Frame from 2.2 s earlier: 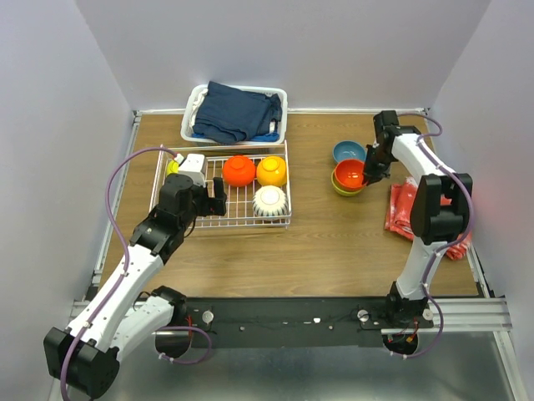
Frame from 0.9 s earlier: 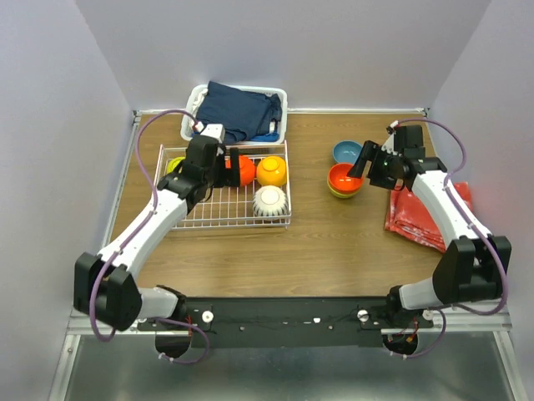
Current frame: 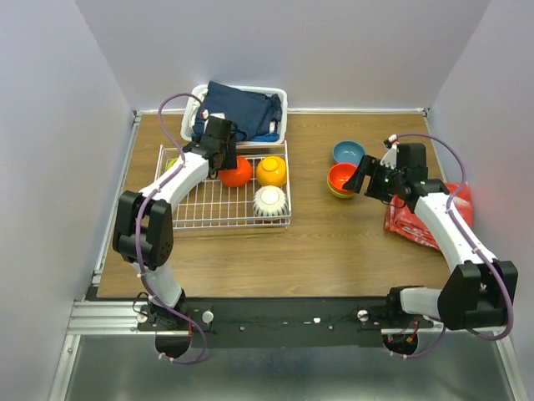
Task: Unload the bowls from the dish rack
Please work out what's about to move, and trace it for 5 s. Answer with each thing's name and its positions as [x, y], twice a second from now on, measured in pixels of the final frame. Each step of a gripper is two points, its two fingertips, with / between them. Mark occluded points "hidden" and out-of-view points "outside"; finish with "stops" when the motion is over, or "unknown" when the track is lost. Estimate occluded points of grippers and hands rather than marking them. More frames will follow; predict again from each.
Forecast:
red-orange bowl: [235, 171] [218, 174] [222, 178] hidden [219, 174] [218, 173] stops
robot's left gripper: [204, 165]/[227, 164] [180, 165]/[204, 164] [201, 161]/[227, 171] [219, 171]/[238, 188] [219, 171]/[235, 188] [220, 170]/[235, 187] [219, 167]/[232, 183] [224, 166]/[231, 173] [221, 164]/[235, 177] stops

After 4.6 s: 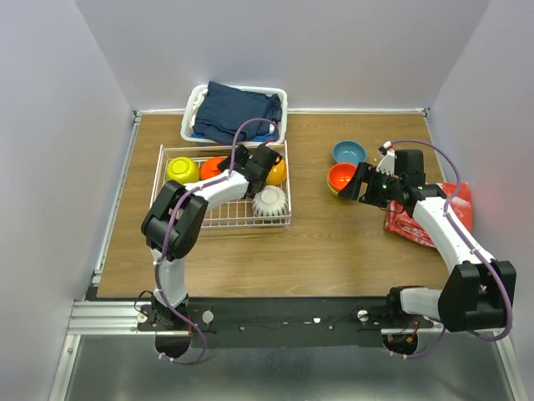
red-orange bowl: [216, 171] [216, 171] [216, 170] [214, 168] [212, 166] [212, 165] [225, 171] [233, 176] stops
robot's left gripper: [219, 166]/[234, 181] [218, 165]/[233, 180] [217, 164]/[231, 177] [213, 159]/[228, 171] [209, 155]/[221, 164] [212, 159]/[223, 165] [205, 157]/[217, 162] [200, 168]/[224, 173] [207, 179]/[227, 167] [217, 182]/[233, 168] [220, 181]/[234, 167]

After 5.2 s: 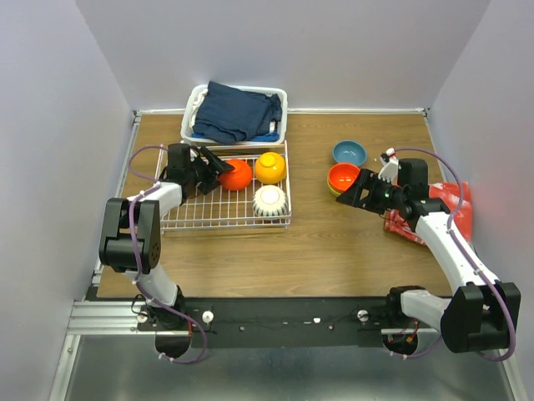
red-orange bowl: [235, 175] [234, 175] [231, 173] [236, 161] [268, 166] [304, 202] [317, 204] [327, 206] [328, 206] [336, 180] [346, 167]
robot's left gripper: [221, 180]/[233, 167] [220, 176]/[228, 168] [215, 177]/[226, 167] [220, 154]/[238, 156] [259, 167]/[275, 184] [301, 199]/[306, 216] [324, 209]/[325, 222] [329, 211]/[328, 222] [335, 217]/[331, 228] [317, 190]/[323, 210] [261, 172]/[288, 191]
robot's right gripper: [338, 198]/[355, 204] [338, 199]/[355, 204] [333, 199]/[350, 205] [328, 184]/[345, 190] [333, 167]/[354, 175] [335, 177]/[358, 186] [331, 190]/[354, 197] [333, 211]/[351, 214] [340, 215]/[341, 215] [347, 183]/[348, 183] [364, 166]/[365, 166]

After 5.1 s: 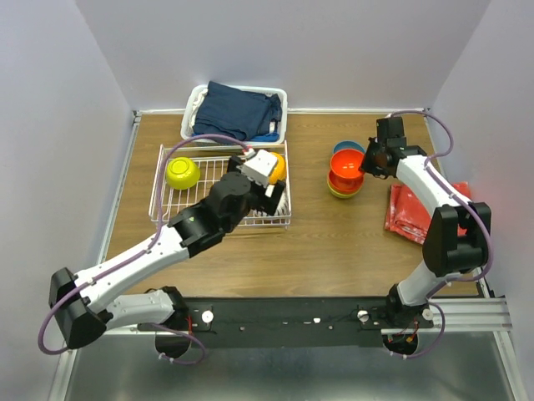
lime green bowl: [183, 173] [183, 173] [183, 173] [183, 173] hidden hidden [183, 173] [183, 173] [183, 173] [182, 172] [183, 162]
robot's left gripper: [252, 173]/[280, 189] [236, 185]/[263, 192] [227, 183]/[255, 186] [228, 180]/[254, 182] [228, 174]/[254, 172] [191, 155]/[219, 157] [177, 158]/[201, 167] [179, 166]/[201, 177] [177, 166]/[198, 177] [180, 168]/[196, 177] [182, 156]/[197, 161]
robot's right gripper: [363, 169]/[363, 169] [352, 174]/[359, 177] [356, 171]/[369, 175] [361, 179]/[366, 180] [355, 175]/[369, 180] [347, 171]/[369, 177] [345, 174]/[367, 179] [341, 179]/[363, 184] stops

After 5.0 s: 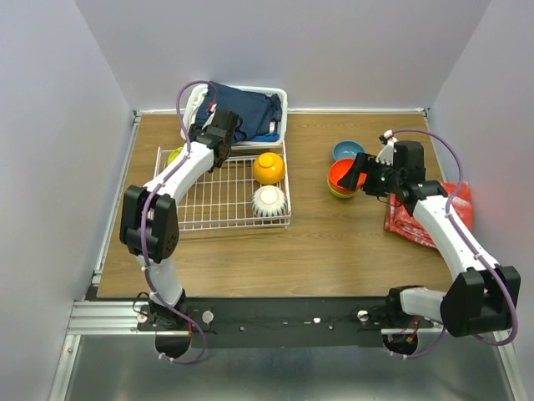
lime green bowl: [183, 162] [193, 164] [222, 167] [251, 173] [279, 178] [310, 182] [338, 213] [340, 225] stops
robot's left gripper: [182, 156]/[197, 161] [195, 154]/[212, 155] [237, 166]/[250, 162] [255, 172]/[263, 167] [263, 178]/[270, 172] [237, 173]/[260, 171] [221, 178]/[248, 180] [219, 181]/[246, 183] [230, 176]/[256, 177] [247, 156]/[272, 154] [252, 161]/[275, 162]
robot's right gripper: [339, 182]/[360, 186] [331, 181]/[350, 184] [309, 178]/[323, 180] [287, 179]/[297, 181] [287, 179]/[287, 179] [324, 184]/[324, 184] [355, 222]/[355, 222] [346, 224]/[364, 229] [351, 185]/[377, 193] stops

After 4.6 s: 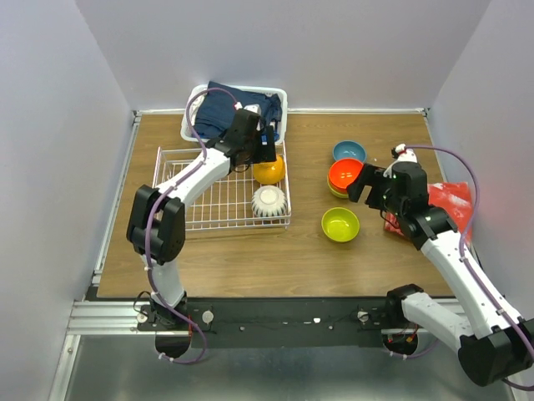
white striped bowl: [270, 202] [265, 201] [260, 201] [259, 200] [259, 200] [259, 200] [259, 200] [256, 200] [252, 194] [251, 182] [275, 191]
yellow-orange bowl: [269, 168] [264, 167] [259, 167] stops
white wire dish rack: [220, 189] [216, 189] [211, 189] stops
robot's left gripper: [249, 157]/[274, 155] [253, 161]/[274, 162] [239, 155]/[258, 159] [228, 168]/[254, 172] [233, 201]/[256, 195] [241, 207]/[259, 194] [245, 206]/[259, 194] [242, 202]/[254, 194] [234, 202]/[248, 195] [233, 177]/[251, 180] [262, 177]/[276, 193]
robot's right gripper: [349, 187]/[376, 192] [348, 188]/[375, 193] [348, 189]/[375, 193] [348, 189]/[375, 193] [347, 190]/[374, 194] [347, 190]/[374, 194] [347, 190]/[374, 194] [346, 190]/[373, 194] [342, 192]/[367, 195] [335, 180]/[360, 182] [333, 168]/[359, 174]

